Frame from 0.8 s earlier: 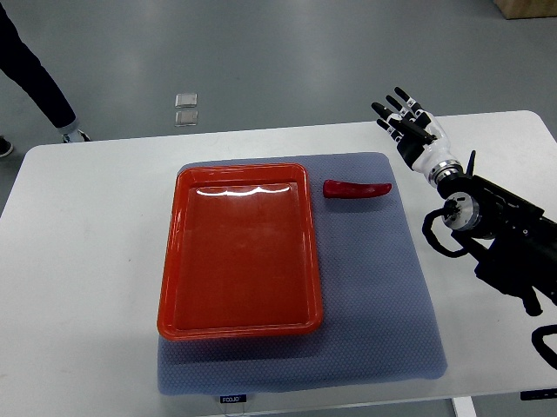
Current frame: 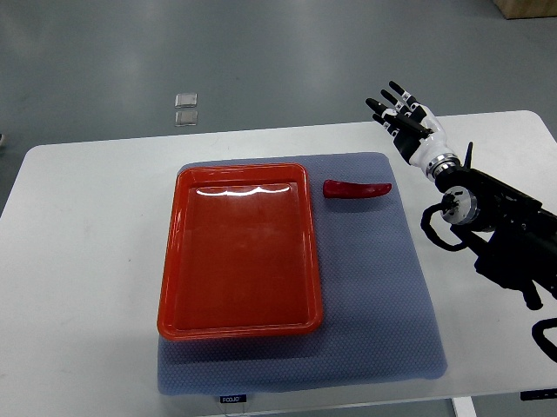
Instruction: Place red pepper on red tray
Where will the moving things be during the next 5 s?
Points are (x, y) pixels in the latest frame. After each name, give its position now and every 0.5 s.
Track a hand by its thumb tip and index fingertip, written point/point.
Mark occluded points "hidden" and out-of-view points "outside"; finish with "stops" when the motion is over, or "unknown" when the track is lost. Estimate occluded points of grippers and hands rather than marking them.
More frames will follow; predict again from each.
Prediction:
red pepper: (357, 189) (357, 189) (357, 189) (357, 189) (357, 189) (357, 189) (357, 189) (357, 183) (359, 169) (308, 182) (241, 209)
black and white robot hand: (368, 102)/(391, 83) (361, 127)/(370, 86) (356, 150)/(355, 97) (355, 167)/(349, 119) (354, 185)/(342, 142) (353, 199)/(339, 164) (355, 202)/(342, 178) (361, 194)/(345, 175) (362, 181)/(347, 161) (313, 193)/(297, 173) (250, 218)/(229, 199)

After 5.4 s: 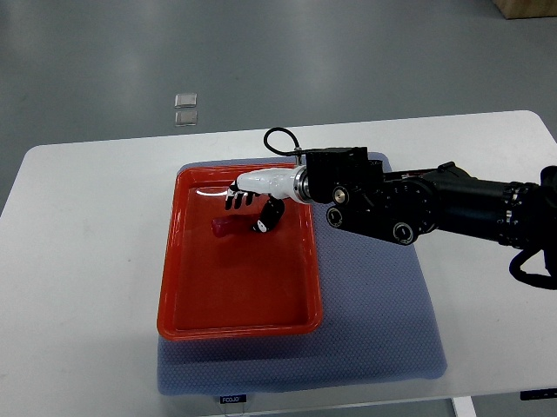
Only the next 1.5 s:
red pepper: (245, 223) (249, 236) stops
black and white robot hand: (256, 229)/(228, 208) (258, 216)/(219, 169) (290, 168)/(278, 138) (323, 119)/(337, 106)

